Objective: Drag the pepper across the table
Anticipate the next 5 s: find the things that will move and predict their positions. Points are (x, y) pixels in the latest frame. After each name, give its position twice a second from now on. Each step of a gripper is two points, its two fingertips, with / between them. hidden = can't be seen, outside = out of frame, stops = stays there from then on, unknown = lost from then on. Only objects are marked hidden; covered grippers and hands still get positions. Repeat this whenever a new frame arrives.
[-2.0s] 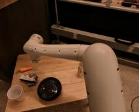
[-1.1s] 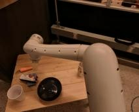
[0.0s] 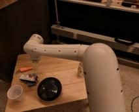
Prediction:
black and white packet: (28, 78) (28, 78) (28, 78) (28, 78) (28, 78) (28, 78) (28, 78) (28, 78) (29, 76) (29, 74) (29, 73)
blue-grey sponge: (32, 80) (32, 80) (32, 80) (32, 80) (32, 80) (32, 80) (32, 80) (32, 80) (34, 79) (36, 78) (35, 78)
robot's right gripper: (37, 56)/(35, 70) (37, 48)/(38, 62) (37, 45)/(39, 59) (31, 47)/(34, 60) (22, 54)/(26, 65) (26, 59)/(29, 70) (19, 63)/(22, 75) (22, 63)/(24, 74) (25, 61)/(25, 73) (24, 61)/(24, 73) (23, 65)/(24, 71)

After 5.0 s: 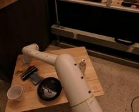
orange pepper: (26, 69) (25, 68) (22, 65) (22, 62) (22, 59) (22, 61) (22, 60) stops
robot's right gripper: (23, 65)/(24, 71) (23, 66)/(24, 71) (23, 64)/(24, 73) (23, 62)/(25, 72) (22, 57)/(24, 66) (21, 54)/(22, 63) (20, 55)/(22, 64) (20, 56)/(22, 65) (21, 56)/(21, 65) (22, 56)/(21, 65) (23, 56)/(22, 64)

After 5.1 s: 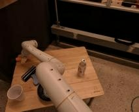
orange pepper: (22, 59) (23, 59) (24, 60) (26, 60) (32, 62) (38, 64) (41, 65) (43, 66) (49, 69) (53, 71) (54, 72)
robot's right gripper: (23, 56)/(22, 63) (24, 58)/(24, 63) (27, 58)/(26, 64) (29, 58)/(28, 64) (37, 61)/(36, 66) (42, 62)/(41, 68) (44, 63)/(43, 68) (45, 64)/(44, 70) (53, 66)/(51, 72) (57, 70)/(55, 76) (58, 71)/(56, 77)

